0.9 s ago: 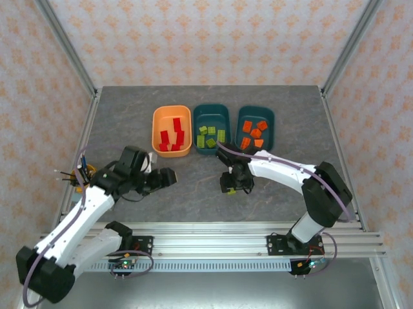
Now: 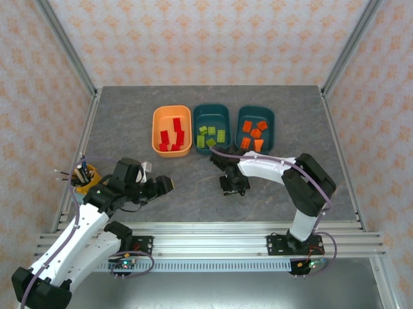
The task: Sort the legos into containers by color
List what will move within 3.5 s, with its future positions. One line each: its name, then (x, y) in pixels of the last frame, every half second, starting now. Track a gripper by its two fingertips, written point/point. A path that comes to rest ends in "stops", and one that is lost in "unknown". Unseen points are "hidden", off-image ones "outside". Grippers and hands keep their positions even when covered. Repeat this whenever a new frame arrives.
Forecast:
green lego brick: (231, 191) hidden hidden hidden hidden (213, 122) stops
robot's left gripper: (159, 194)/(173, 187) (164, 163)/(178, 153) (171, 130)/(183, 119) (171, 134)/(183, 123) (162, 139)/(177, 128) (138, 158)/(163, 152) (115, 157)/(140, 156) (117, 151)/(140, 148)
robot's right gripper: (230, 193)/(236, 192) (213, 142)/(219, 141) (212, 121)/(217, 121) (209, 124)/(218, 125) (213, 113)/(225, 115) (262, 140)/(288, 145) (289, 157)/(313, 165) (283, 144)/(305, 150)

